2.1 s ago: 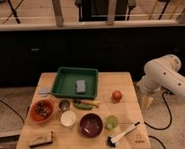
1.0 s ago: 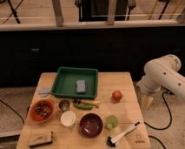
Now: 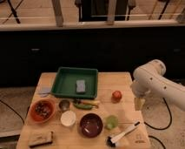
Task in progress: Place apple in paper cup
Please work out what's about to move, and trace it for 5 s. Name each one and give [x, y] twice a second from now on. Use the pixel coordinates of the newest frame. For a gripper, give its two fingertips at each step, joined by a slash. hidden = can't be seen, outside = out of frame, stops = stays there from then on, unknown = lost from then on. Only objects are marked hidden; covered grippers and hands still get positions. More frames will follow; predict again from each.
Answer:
robot's right gripper: [136, 110]/[130, 90] [132, 110]/[127, 90] [131, 109]/[125, 91] [129, 109]/[124, 91] [129, 109]/[123, 91] [128, 108]/[123, 90] [127, 107]/[122, 90] [126, 106]/[121, 89] [124, 105]/[119, 88] [123, 105]/[118, 88] [122, 104]/[117, 88]

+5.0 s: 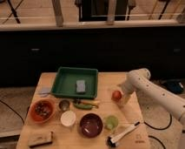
robot's right gripper: [122, 104]/[117, 88] [122, 104]/[116, 88] [122, 104]/[116, 89] [122, 104]/[115, 89] [121, 104]/[114, 89] [121, 105]/[114, 90] [119, 102]/[115, 94] [117, 98]/[117, 96] stops

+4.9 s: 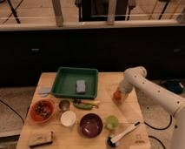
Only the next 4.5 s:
red apple: [118, 95] [118, 96] [118, 95] [118, 95] [119, 95] [119, 95] [120, 94] [121, 94] [121, 94] [121, 92]
robot's right gripper: [118, 97]/[117, 96] [118, 97]/[117, 95] [118, 97]/[117, 95] [118, 97]/[118, 95] [119, 97]/[118, 95] [120, 97]/[119, 94] [121, 98]/[119, 94] [121, 97]/[120, 94] [121, 96]/[121, 94] [121, 94]/[120, 93]

